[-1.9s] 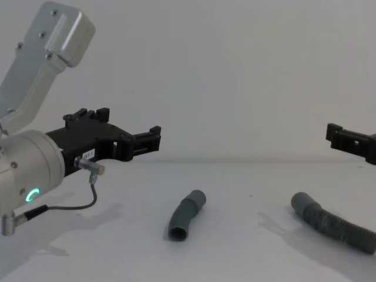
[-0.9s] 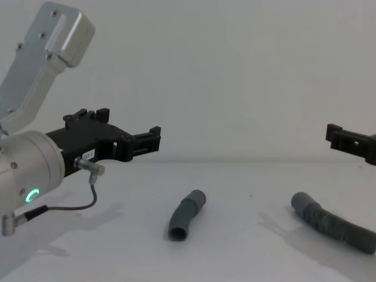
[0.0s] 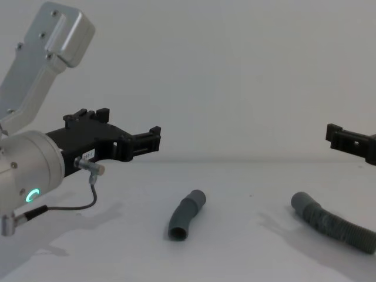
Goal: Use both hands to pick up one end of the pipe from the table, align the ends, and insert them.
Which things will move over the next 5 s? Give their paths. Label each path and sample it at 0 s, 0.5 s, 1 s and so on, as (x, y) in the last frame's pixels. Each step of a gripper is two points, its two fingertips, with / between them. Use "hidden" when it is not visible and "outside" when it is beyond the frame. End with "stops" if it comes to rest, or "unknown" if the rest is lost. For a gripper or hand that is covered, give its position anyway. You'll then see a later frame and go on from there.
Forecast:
gray hose with white connector: (186, 213) (186, 213) (186, 213) (186, 213) (186, 213) (186, 213) (186, 213) (185, 213) (180, 212) (175, 212) (171, 211)
robot's left gripper: (108, 113)/(157, 132) (108, 113)/(157, 133) (111, 128)/(158, 149) (131, 148)/(177, 167) (148, 165)/(192, 182) (154, 172)/(196, 188) (161, 181)/(202, 198) (160, 193)/(201, 209) (159, 200)/(193, 213) (161, 203)/(188, 213) (161, 205)/(185, 214)
robot's right gripper: (329, 128)/outside (329, 128)/outside (329, 128)/outside (329, 128)/outside (329, 128)/outside (329, 127)/outside (329, 127)/outside (329, 127)/outside (329, 127)/outside (326, 128)/outside (310, 145)/(354, 131)

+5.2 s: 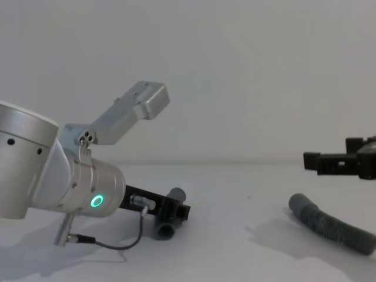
gray hose with white connector: (169, 211) (170, 211) (170, 211) (170, 211) (170, 211) (170, 211) (170, 211) (170, 211) (166, 198) (171, 162) (180, 147)
gray corrugated hose: (331, 226) (331, 226) (331, 226) (331, 226) (331, 226) (331, 226) (330, 225) (329, 225) (326, 203) (321, 165) (318, 156)
robot's left gripper: (162, 205)/(183, 213) (163, 206)/(181, 213) (164, 207)/(179, 213) (164, 207)/(179, 213) (164, 207)/(180, 213) (164, 207)/(180, 213) (164, 207)/(180, 213) (164, 207)/(180, 213) (165, 188)/(181, 195) (174, 151)/(188, 160) (186, 136)/(198, 148)
robot's right gripper: (305, 159)/(344, 142) (308, 183)/(346, 165) (310, 198)/(350, 179) (303, 212)/(344, 194) (297, 220)/(338, 204) (295, 229)/(334, 215) (304, 228)/(324, 221) (309, 228)/(321, 223) (304, 200)/(316, 197) (299, 161)/(310, 158) (300, 155)/(309, 150)

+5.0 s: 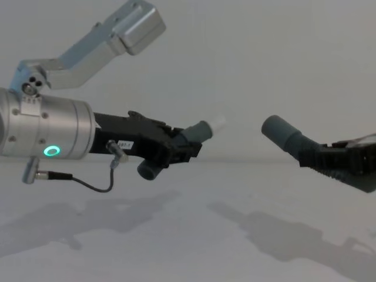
gray hose with white connector: (180, 147) (182, 149) (185, 152) (188, 155) (194, 160) (207, 164) (219, 169) (219, 176) (209, 180) (201, 183) (196, 186)
gray corrugated hose: (318, 156) (322, 159) (325, 161) (329, 165) (333, 171) (334, 172) (337, 170) (340, 170) (343, 174) (346, 185) (348, 197)
robot's left gripper: (186, 136)/(198, 148) (195, 135)/(204, 148) (198, 142)/(203, 156) (201, 148)/(204, 163) (207, 152)/(210, 166) (219, 157)/(223, 172) (232, 163)/(236, 178) (232, 171)/(235, 186) (220, 176)/(222, 192) (214, 175)/(214, 191) (210, 179)/(209, 196)
robot's right gripper: (300, 155)/(309, 150) (306, 162)/(310, 155) (319, 169)/(320, 159) (329, 176)/(328, 166) (332, 184)/(331, 173) (334, 183)/(332, 173) (335, 182)/(333, 172) (339, 181)/(337, 170) (343, 184)/(340, 172) (348, 202)/(343, 185) (348, 211)/(342, 192)

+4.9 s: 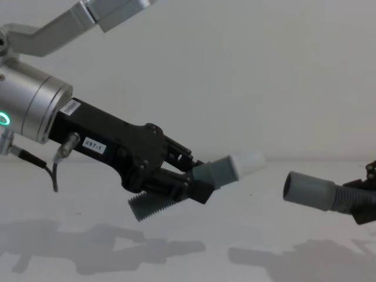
gray hose with white connector: (197, 184) (193, 194) (192, 199) (194, 201) (197, 205) (199, 210) (197, 212) (195, 214) (193, 216) stops
gray corrugated hose: (348, 198) (346, 194) (347, 196) (350, 202) (350, 202) (346, 198) (342, 198) (337, 199) (332, 200) (328, 201) (324, 201)
robot's left gripper: (211, 178)/(210, 194) (207, 189)/(205, 206) (205, 193)/(203, 210) (208, 194)/(206, 210) (211, 200)/(210, 216) (212, 205)/(211, 222) (210, 210)/(209, 227) (209, 212)/(207, 228) (207, 212)/(205, 228) stops
robot's right gripper: (350, 212)/(344, 193) (346, 206)/(340, 188) (347, 208)/(341, 189) (352, 216)/(345, 197) (351, 214)/(344, 195) (348, 211)/(341, 192) (345, 213)/(338, 193) (340, 211)/(332, 192) (333, 212)/(326, 193) (329, 214)/(322, 195) (326, 214)/(318, 195)

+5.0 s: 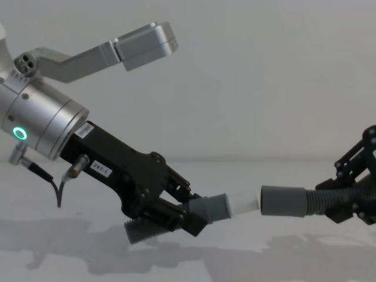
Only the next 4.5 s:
gray hose with white connector: (192, 216) (197, 214) (200, 215) (202, 216) (202, 216) (199, 216) (197, 215) (200, 215) (204, 214) (209, 213)
gray corrugated hose: (324, 201) (324, 202) (328, 202) (331, 202) (331, 202) (331, 203) stops
robot's left gripper: (205, 211)/(203, 227) (211, 210)/(209, 226) (216, 211)/(213, 227) (216, 212)/(213, 228) (215, 213)/(212, 229) (212, 213)/(210, 229) (209, 212)/(207, 228) (212, 211)/(211, 228) (216, 210)/(215, 227) (221, 209)/(221, 226)
robot's right gripper: (326, 214)/(318, 195) (322, 214)/(315, 195) (319, 213)/(312, 195) (318, 213)/(311, 195) (319, 214)/(312, 196) (322, 216)/(314, 197) (324, 219)/(317, 200) (323, 218)/(316, 199) (323, 217)/(316, 198) (322, 215)/(315, 197)

